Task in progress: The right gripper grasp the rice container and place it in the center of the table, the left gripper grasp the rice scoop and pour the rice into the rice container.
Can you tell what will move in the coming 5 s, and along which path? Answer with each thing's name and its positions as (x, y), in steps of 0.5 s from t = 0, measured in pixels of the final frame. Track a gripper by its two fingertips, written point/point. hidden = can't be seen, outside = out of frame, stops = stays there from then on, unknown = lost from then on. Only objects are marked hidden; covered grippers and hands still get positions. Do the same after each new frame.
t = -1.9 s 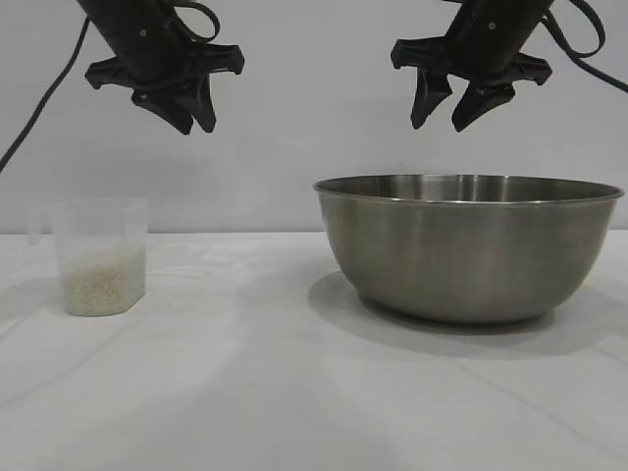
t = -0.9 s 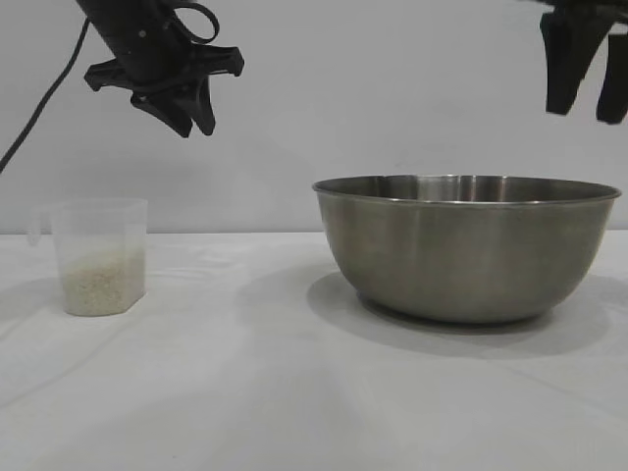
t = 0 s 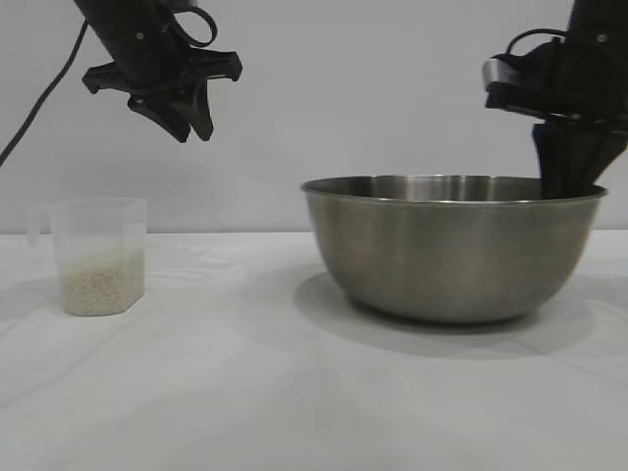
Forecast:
steel bowl: (452, 246) (366, 251) stops
clear plastic measuring cup: (99, 256) (99, 256) (99, 256) (99, 256) (99, 256) (99, 256) (99, 256) (99, 256) (99, 256) (101, 255) (153, 216)
left gripper: (182, 141)/(206, 139) (182, 143)/(205, 141) (182, 127)/(205, 125) (181, 122)/(205, 120) (178, 119)/(201, 118) (154, 80)/(178, 81) (56, 116)/(85, 120) (44, 167)/(68, 168) (31, 218)/(51, 216) (22, 264)/(37, 261) (93, 204)/(106, 199)
right gripper: (559, 214)/(569, 216) (475, 218)/(485, 220) (451, 114)/(514, 129) (530, 51)/(601, 64) outside outside outside outside outside outside outside

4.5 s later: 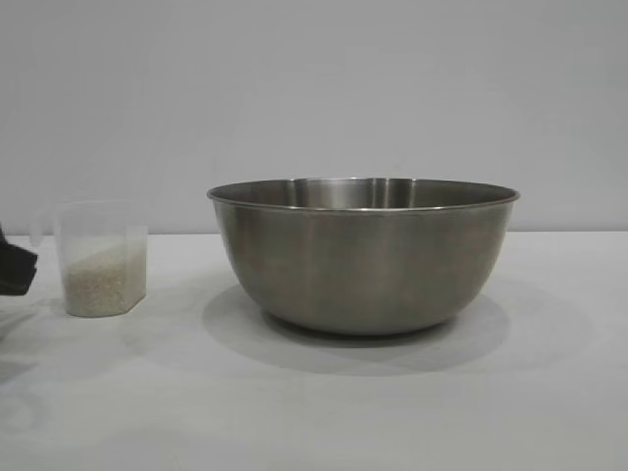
clear plastic measuring cup: (99, 256) (150, 217) (202, 179) (255, 131) (298, 111) (317, 134) (323, 135) (346, 81) (308, 49) (223, 117) (137, 186)
left gripper: (20, 267)/(34, 263) (91, 206)/(103, 202) (161, 145)/(172, 140) (236, 81)/(247, 71) (303, 54)/(315, 40) (343, 76)/(356, 65) (356, 78)/(371, 67) (357, 25)/(372, 13) (257, 12)/(275, 8) (178, 77)/(195, 73) (98, 143)/(115, 139)

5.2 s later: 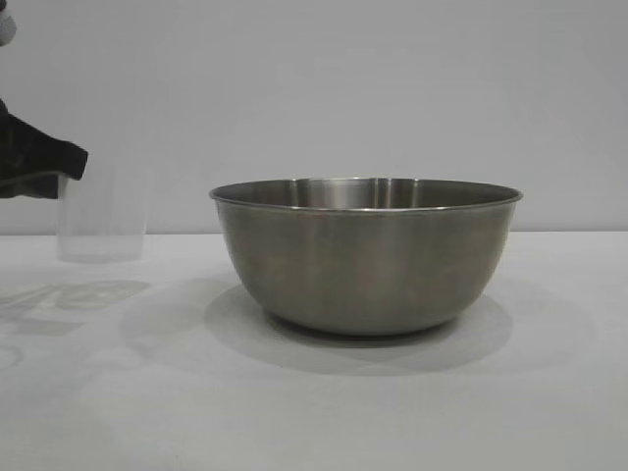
clear plastic measuring cup: (103, 213) (96, 235) (80, 261) stops
left gripper: (67, 169)/(83, 165) (53, 193)/(69, 189) (12, 224)/(27, 219) outside outside outside outside outside outside outside outside

